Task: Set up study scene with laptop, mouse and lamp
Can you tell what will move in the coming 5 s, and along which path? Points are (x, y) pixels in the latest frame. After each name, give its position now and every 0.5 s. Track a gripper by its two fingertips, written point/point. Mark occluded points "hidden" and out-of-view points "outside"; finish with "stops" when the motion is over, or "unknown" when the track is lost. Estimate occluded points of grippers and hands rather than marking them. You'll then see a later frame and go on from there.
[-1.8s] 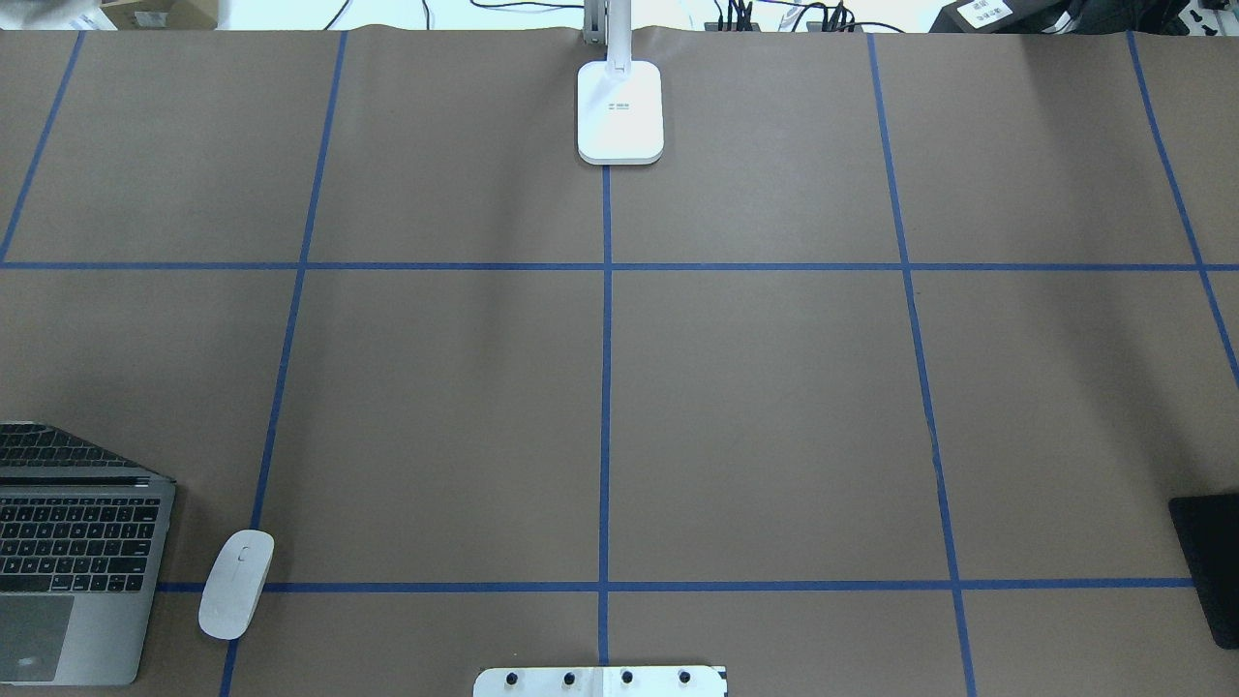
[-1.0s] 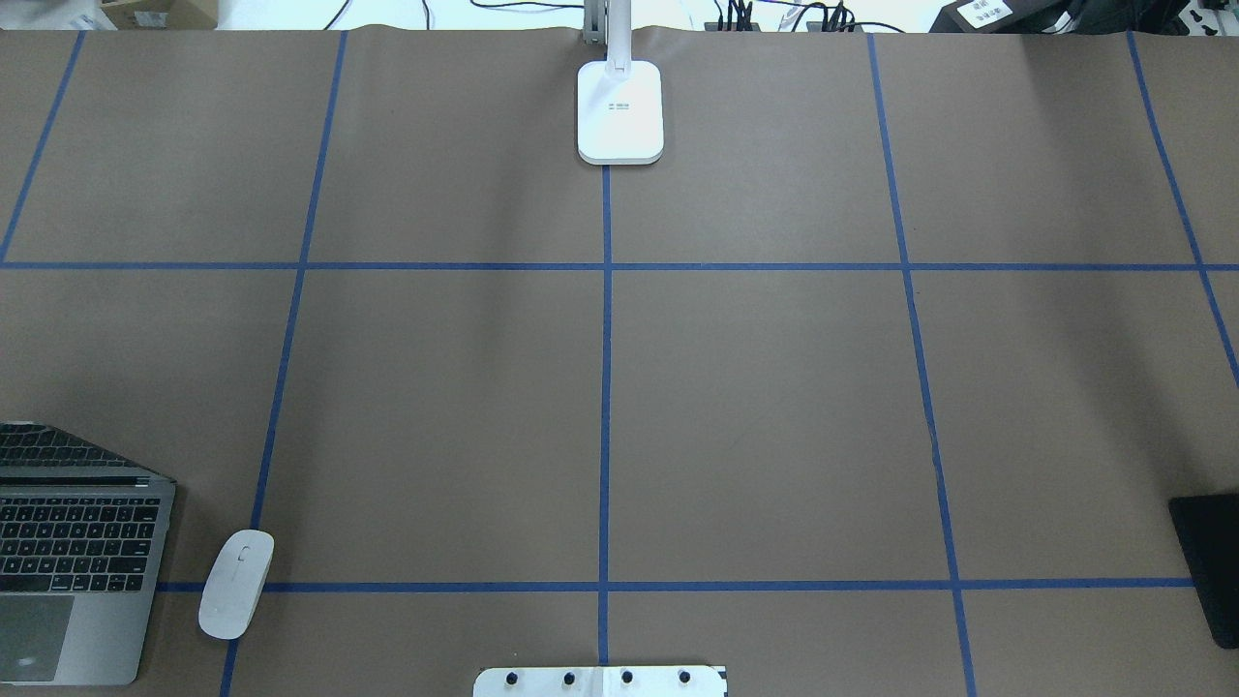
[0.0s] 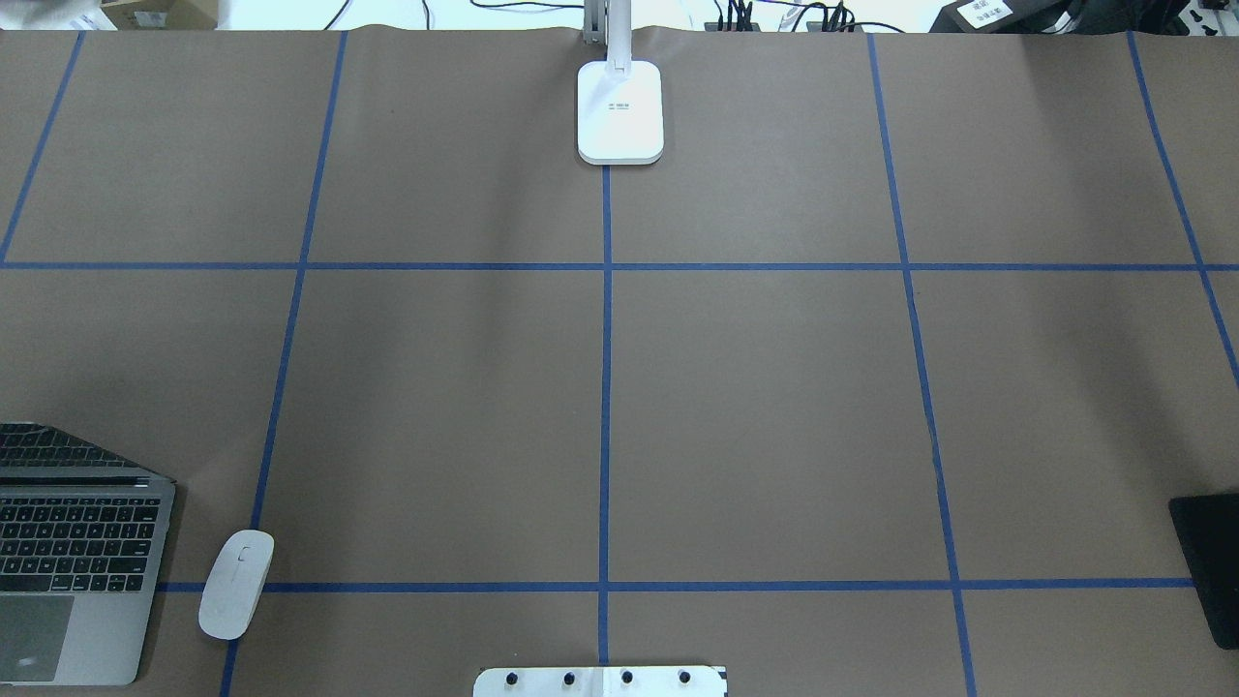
open grey laptop: (70, 556) (70, 556) (70, 556) (70, 556) (70, 556) (70, 556) (70, 556) (70, 555) (70, 557) (79, 541) (102, 499)
robot's left gripper: outside outside outside outside outside outside outside outside outside outside (25, 377)/(28, 372)

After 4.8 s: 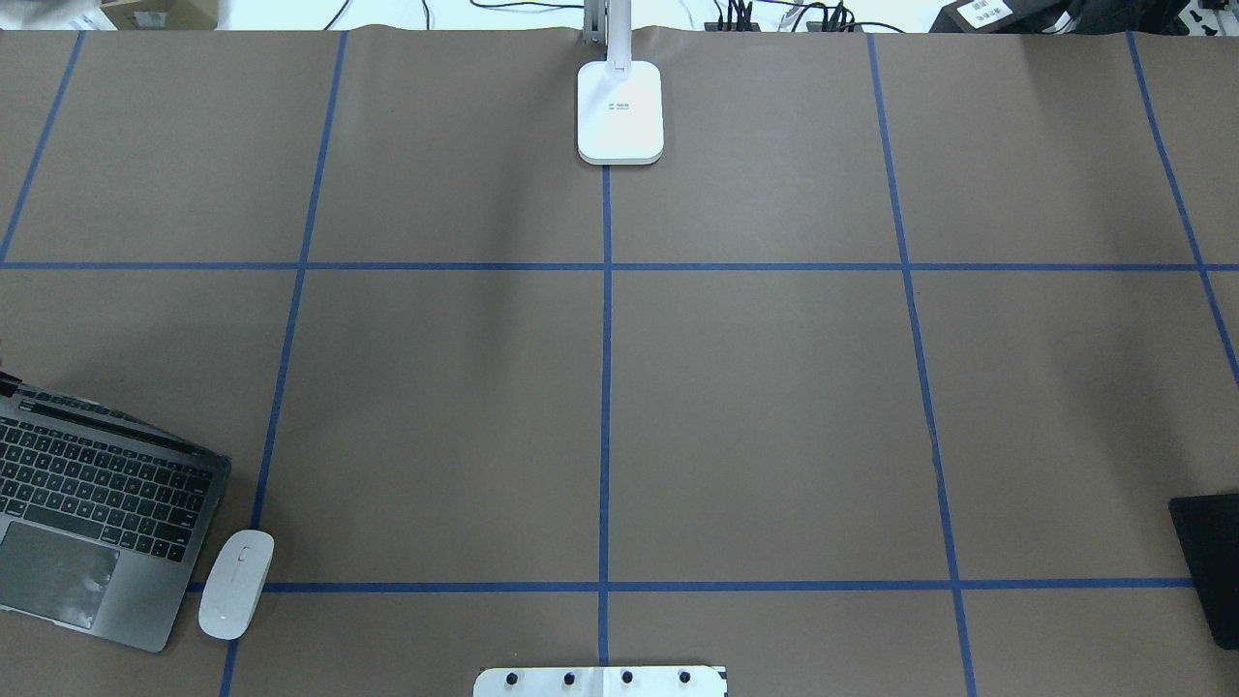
open grey laptop: (91, 519) (120, 468) (149, 416) (190, 372) (229, 336) (283, 324) (343, 320) (408, 318) (474, 306) (520, 278) (548, 252)
robot's left gripper: (8, 392)/(11, 387) (56, 348)/(59, 344) (89, 293)/(92, 289) (130, 249)/(133, 244) (174, 223)/(177, 218) (229, 217)/(232, 212) (294, 219)/(296, 214) (370, 234)/(371, 229) (442, 211)/(442, 206) (492, 177)/(492, 172) (525, 153)/(525, 148)

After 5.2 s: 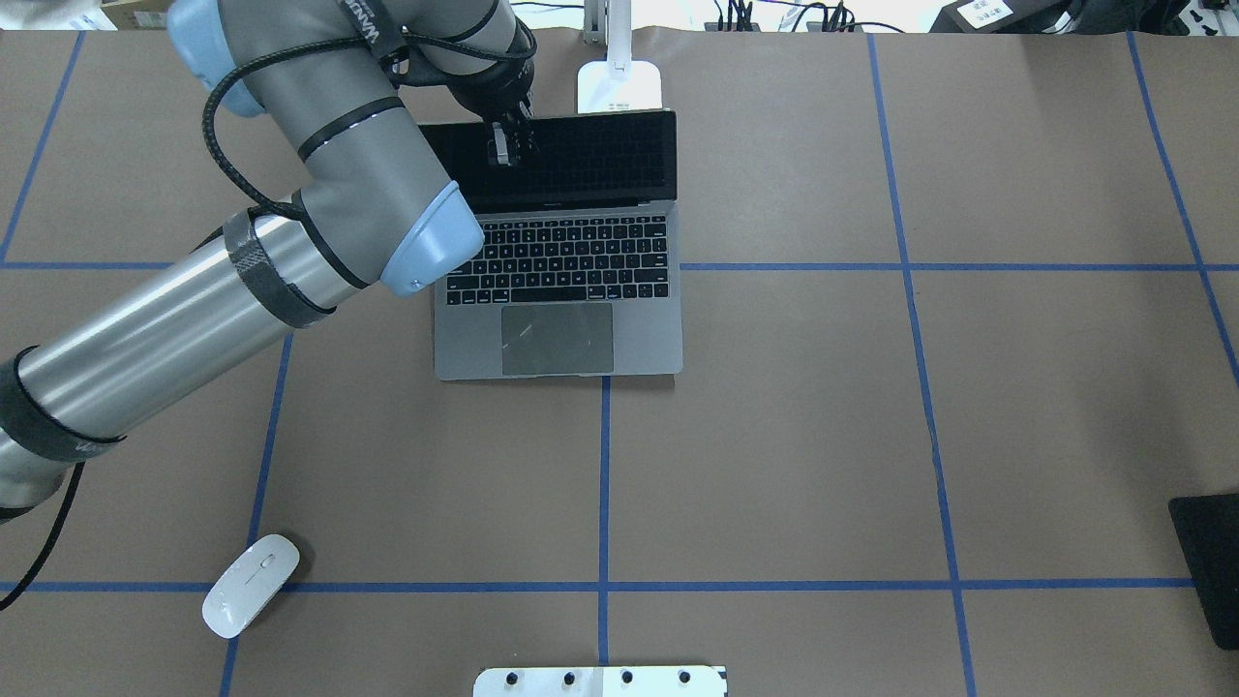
robot's left gripper: (533, 151)/(533, 146) (546, 165)/(546, 161) (558, 183)/(558, 178) (556, 198)/(558, 163) (544, 203)/(550, 136) (475, 224)/(495, 142) (341, 267)/(392, 192) (184, 269)/(261, 211) (56, 277)/(147, 240) outside/(77, 279) outside/(46, 300)

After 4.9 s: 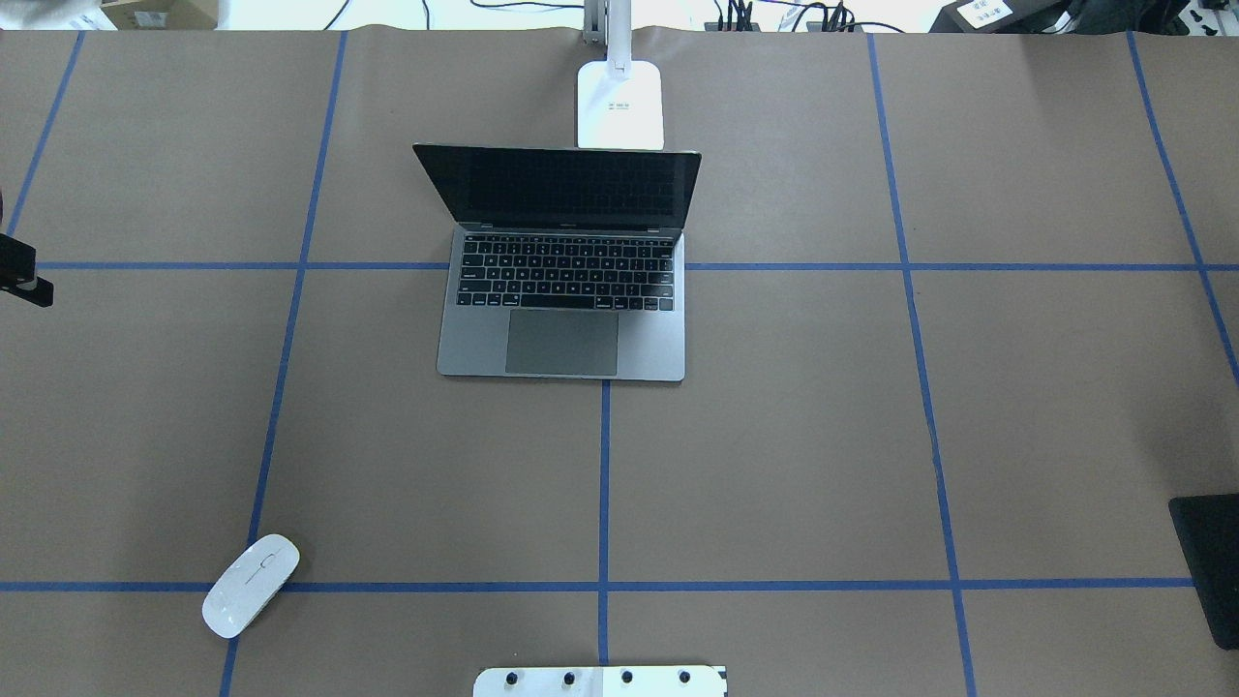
robot's left gripper: outside/(48, 299) outside/(33, 315) outside/(27, 317) outside/(13, 324) outside outside outside outside outside stops

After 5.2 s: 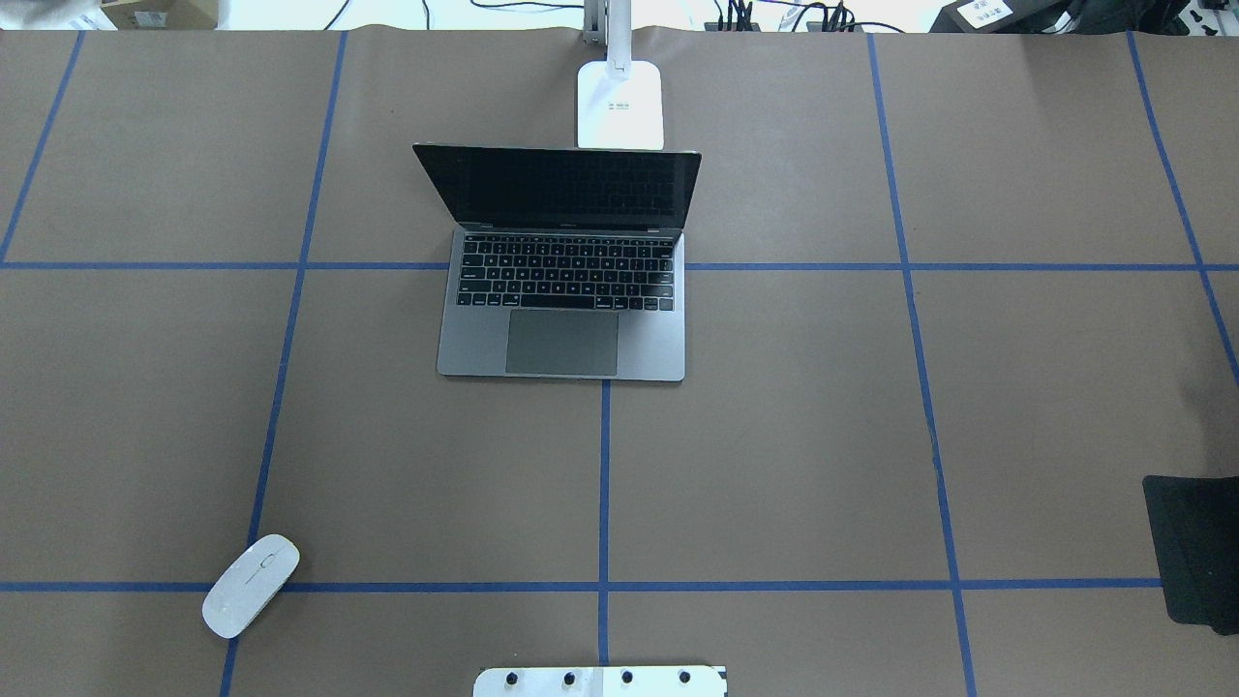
black mouse pad: (1200, 552) (1172, 512) (1126, 454) (1067, 407) (1009, 360) (933, 339) (878, 339) (807, 353) (751, 379) stops
robot's right gripper: outside (1222, 532)/(1223, 532) (1160, 471)/(1161, 471) (1120, 422)/(1121, 422) (1040, 379)/(1041, 379) (942, 357)/(943, 357) (894, 364)/(894, 364) (850, 351)/(851, 351) (811, 338)/(869, 342) (825, 320)/(906, 327) (869, 314)/(948, 320)

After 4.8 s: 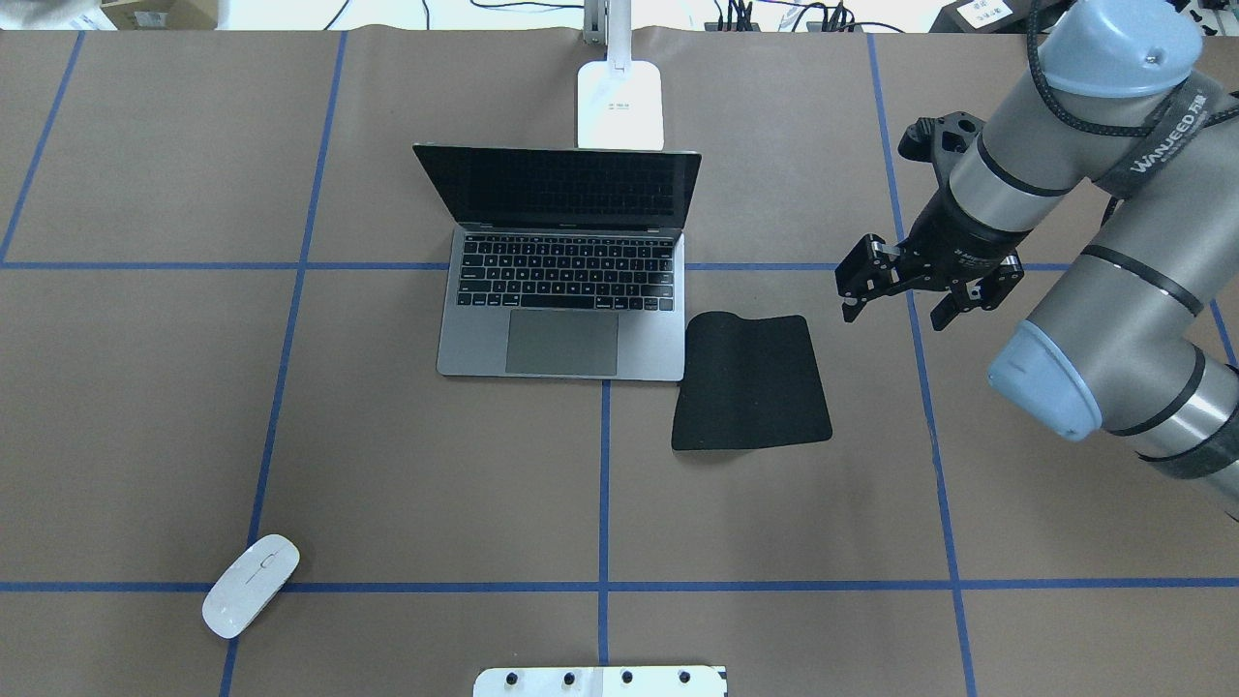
robot's left gripper: outside outside outside outside/(22, 248) (40, 343)/(138, 341) (116, 405)/(208, 419) (173, 464)/(254, 494) (185, 490)/(255, 525) (201, 507)/(264, 543) (207, 548)/(268, 588) (217, 576)/(277, 617)
robot's right gripper: (851, 316)/(932, 322) (902, 310)/(979, 314) (953, 288)/(1029, 289) (1035, 293)/(1112, 290) (1118, 318)/(1195, 308) (1176, 332)/outside (1188, 337)/outside stops

